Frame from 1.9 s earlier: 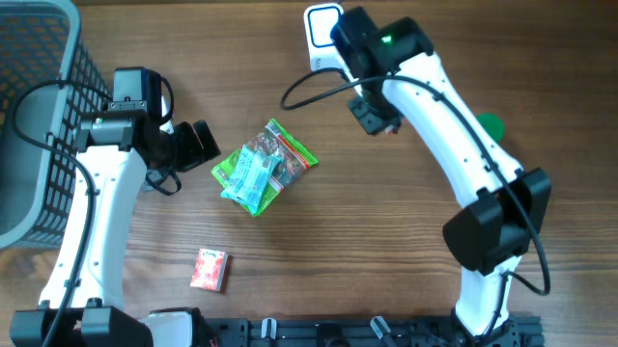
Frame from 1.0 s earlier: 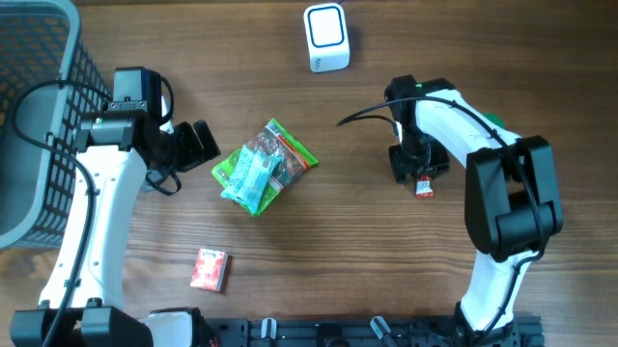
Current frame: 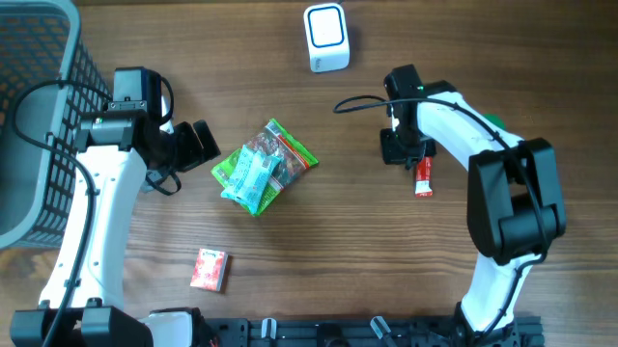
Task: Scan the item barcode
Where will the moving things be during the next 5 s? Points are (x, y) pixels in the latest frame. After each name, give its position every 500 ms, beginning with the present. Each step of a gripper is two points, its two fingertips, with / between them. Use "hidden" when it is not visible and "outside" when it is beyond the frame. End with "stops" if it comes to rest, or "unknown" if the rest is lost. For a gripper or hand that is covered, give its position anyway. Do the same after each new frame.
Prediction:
red stick sachet: (423, 161) (465, 167) (473, 168) stops
light blue packet: (250, 177) (250, 177) (250, 177) (250, 177) (250, 177) (250, 177) (250, 177) (251, 177) (292, 188) (334, 194) (340, 178)
robot's right gripper: (402, 161)/(402, 160) (451, 164)/(451, 164) (398, 162)/(399, 162) (300, 176)/(304, 176) (263, 165)/(287, 163) (264, 168)/(282, 170) (250, 187)/(263, 190) (257, 190)/(258, 190) (322, 209)/(322, 208) (350, 195)/(359, 177) (332, 168)/(339, 163)

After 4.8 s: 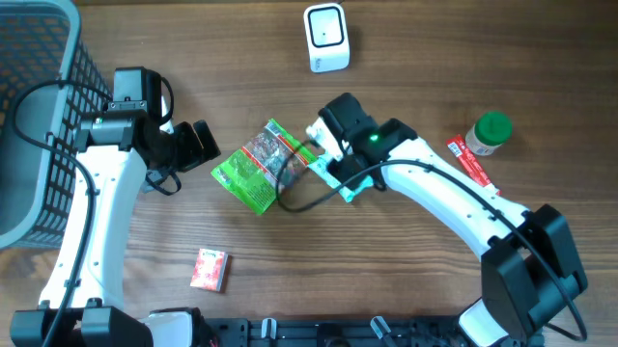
light blue packet: (341, 177) (338, 179) (343, 181) (355, 183) stops
robot's left gripper: (169, 173)/(214, 150) (169, 173)/(214, 150) (169, 173)/(214, 150) (169, 173)/(214, 150) (169, 173)/(214, 150) (169, 173)/(214, 150) (169, 163)/(213, 140) (246, 136)/(247, 136) (332, 181)/(332, 181) (346, 167)/(346, 167) (348, 172)/(348, 172)
robot's right gripper: (341, 171)/(355, 154) (334, 171)/(340, 169) (351, 203)/(351, 203) (374, 198)/(374, 198) (358, 186)/(386, 170) (365, 171)/(399, 167) (361, 170)/(392, 169) (378, 158)/(406, 163) (377, 178)/(392, 181) (371, 190)/(371, 190) (372, 188)/(372, 188)

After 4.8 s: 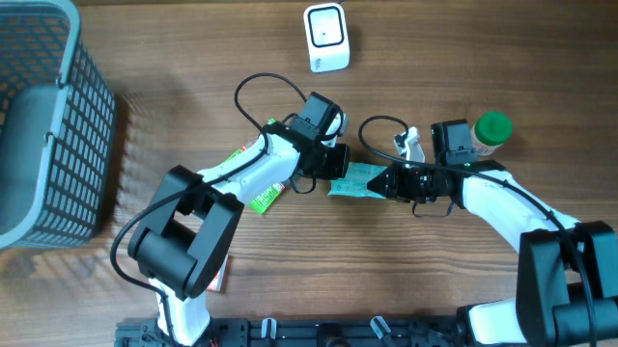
light blue packet: (358, 180) (362, 184) (366, 188) (367, 191) (366, 192) (367, 193) (369, 193) (369, 193) (363, 190) (354, 186) (346, 183)
robot's left gripper: (345, 170)/(345, 170) (354, 178)/(355, 178) (353, 179)/(353, 179) (340, 160)/(340, 160) (339, 168)/(340, 168) (340, 189)/(340, 189) (343, 194)/(343, 194) (346, 198)/(346, 198) (342, 199)/(342, 199) (329, 174)/(329, 174) (251, 132)/(251, 132)
robot's right gripper: (370, 186)/(370, 186) (374, 194)/(374, 194) (374, 201)/(375, 202) (373, 210)/(375, 211) (368, 189)/(381, 194) (376, 176)/(392, 179) (381, 178)/(399, 179) (373, 185)/(390, 187) (374, 183)/(378, 183) (371, 184)/(373, 184) (360, 175)/(361, 174)

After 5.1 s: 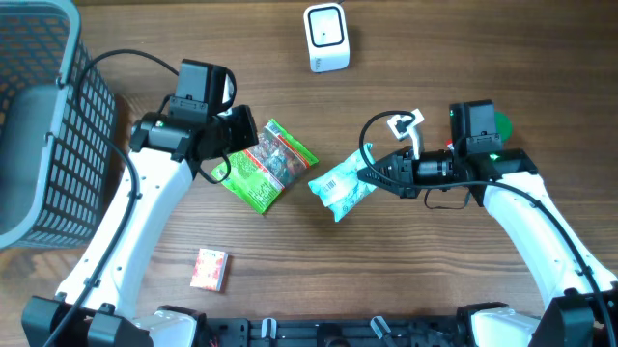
light blue packet: (344, 182) (359, 156) (374, 130) (375, 82) (348, 22) (326, 13) (337, 8) (337, 11) (336, 15) (332, 19) hidden
robot's left gripper: (247, 131)/(248, 131) (222, 137)/(267, 122) stops
robot's right gripper: (360, 175)/(361, 174) (366, 169)/(367, 169) (384, 149)/(386, 149) (406, 72)/(409, 71) (351, 29)/(355, 26) (329, 25)/(331, 23) (344, 20)/(347, 18) (335, 20)/(336, 18) (332, 17)/(333, 15) (353, 17)/(355, 14) (428, 45)/(431, 44)

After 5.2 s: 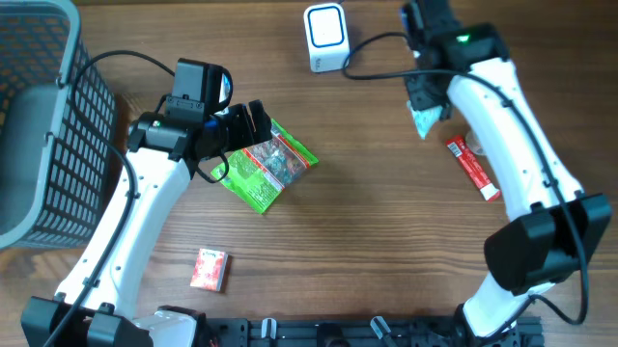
light blue packet: (425, 111) (445, 173) (449, 171) (456, 169) stops
green snack bag: (265, 166) (265, 166) (265, 166) (265, 166) (265, 166) (265, 166) (265, 166) (265, 166) (277, 173) (290, 179) (290, 179)
robot's left gripper: (222, 137)/(267, 123) (222, 137)/(267, 123) (222, 137)/(267, 123) (222, 137)/(267, 123) (222, 137)/(267, 123) (232, 130)/(252, 124) (230, 124)/(230, 124) (232, 150)/(232, 150) (271, 208)/(274, 207) (277, 109)/(277, 109) (271, 131)/(271, 131)
robot's right gripper: (437, 100)/(440, 99) (444, 157)/(473, 154) (422, 147)/(432, 148) (422, 174)/(431, 175) (385, 165)/(400, 168) (327, 159)/(356, 172) (288, 174)/(314, 182) (303, 175)/(331, 182) (324, 183)/(351, 188) (344, 178)/(368, 183) (344, 179)/(368, 185)

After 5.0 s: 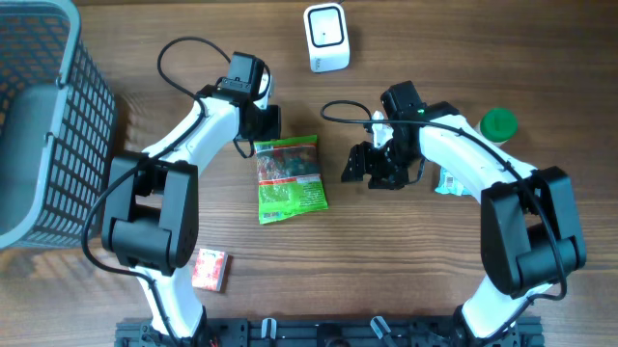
green snack bag: (290, 179) (306, 187) (306, 187) (306, 187) (306, 187) (306, 187) (306, 187) (306, 189) (305, 192) (303, 193) (311, 200)
robot's left gripper: (271, 131)/(271, 131) (267, 188)/(269, 187) (281, 171)/(282, 171) (284, 170)/(284, 170) (271, 149)/(271, 149) (275, 165)/(275, 165) (276, 174)/(276, 174) (283, 180)/(283, 180) (290, 184)/(290, 184) (290, 183)/(290, 183) (247, 148)/(247, 148)
robot's right gripper: (344, 179)/(368, 185) (347, 190)/(374, 197) (341, 189)/(366, 195) (322, 197)/(344, 202) (319, 195)/(343, 201) (318, 190)/(341, 198) (310, 180)/(327, 187) (293, 191)/(312, 194) (296, 191)/(302, 192) (298, 190)/(299, 190) (315, 196)/(315, 195)

